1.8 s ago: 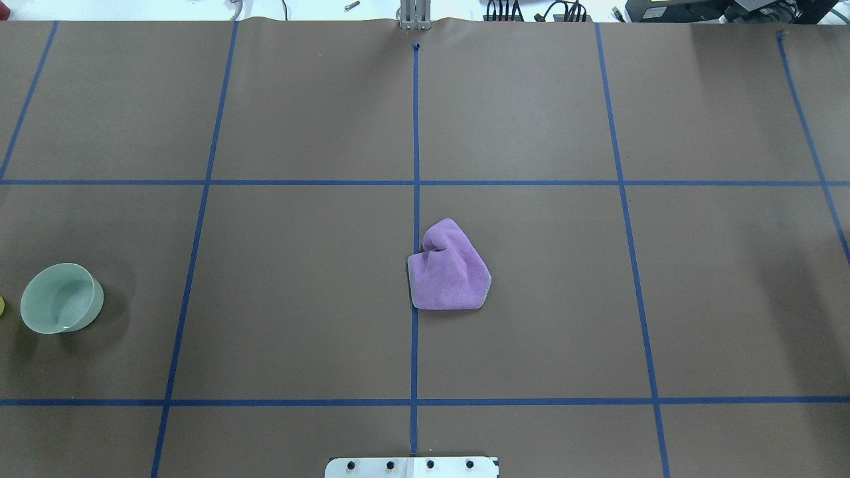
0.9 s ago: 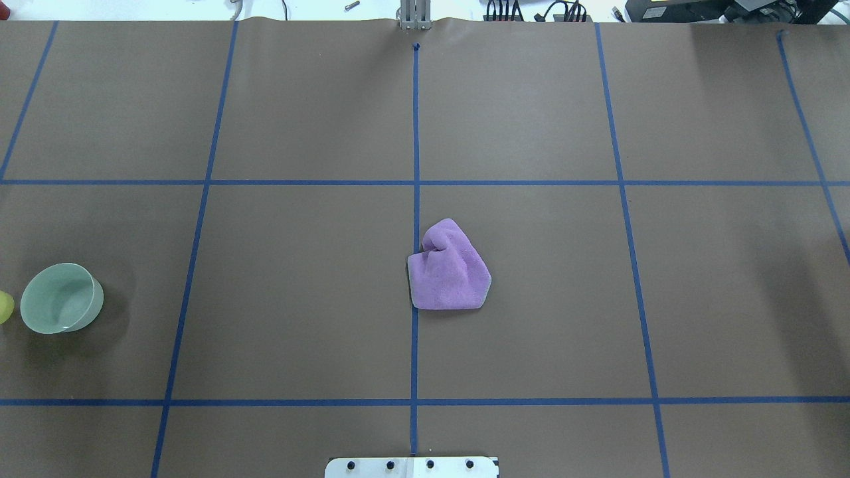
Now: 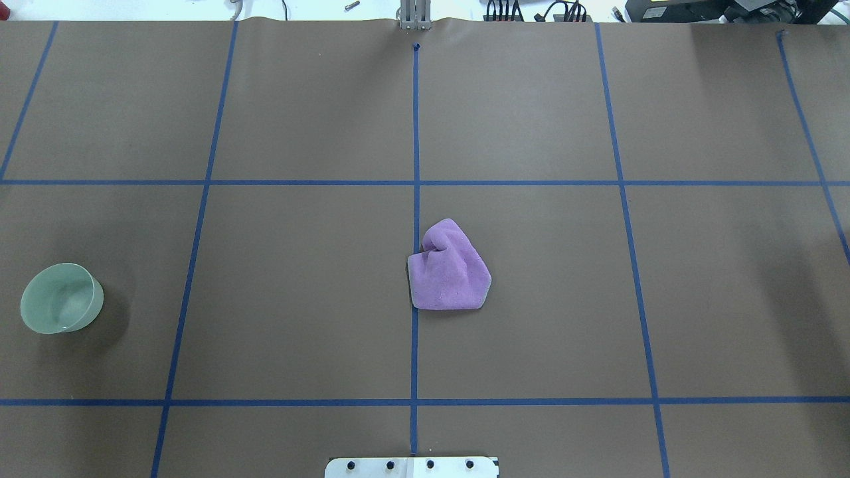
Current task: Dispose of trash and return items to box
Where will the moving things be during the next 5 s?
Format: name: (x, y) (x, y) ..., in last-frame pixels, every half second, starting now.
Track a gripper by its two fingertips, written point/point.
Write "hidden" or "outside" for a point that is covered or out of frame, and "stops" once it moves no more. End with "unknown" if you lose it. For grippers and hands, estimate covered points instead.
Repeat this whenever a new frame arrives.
left gripper: outside outside outside outside outside outside outside outside outside (31, 230)/(16, 227) (50, 266)/(36, 263)

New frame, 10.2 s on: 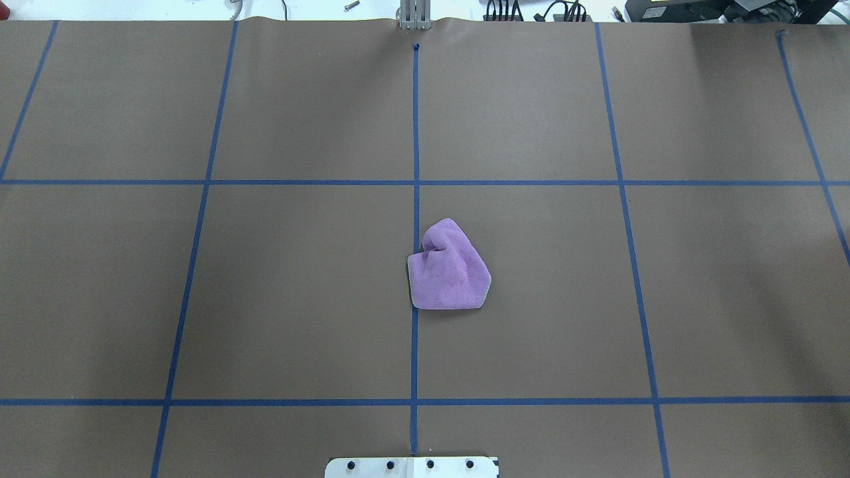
purple cloth: (449, 270) (449, 270) (449, 270) (449, 270) (449, 270) (449, 270) (457, 262) (484, 236) hidden hidden hidden
right gripper: outside outside outside (510, 215)/(539, 224) (478, 225)/(508, 234) (441, 236)/(473, 246) (426, 234)/(455, 242) (460, 201)/(474, 207) outside outside outside

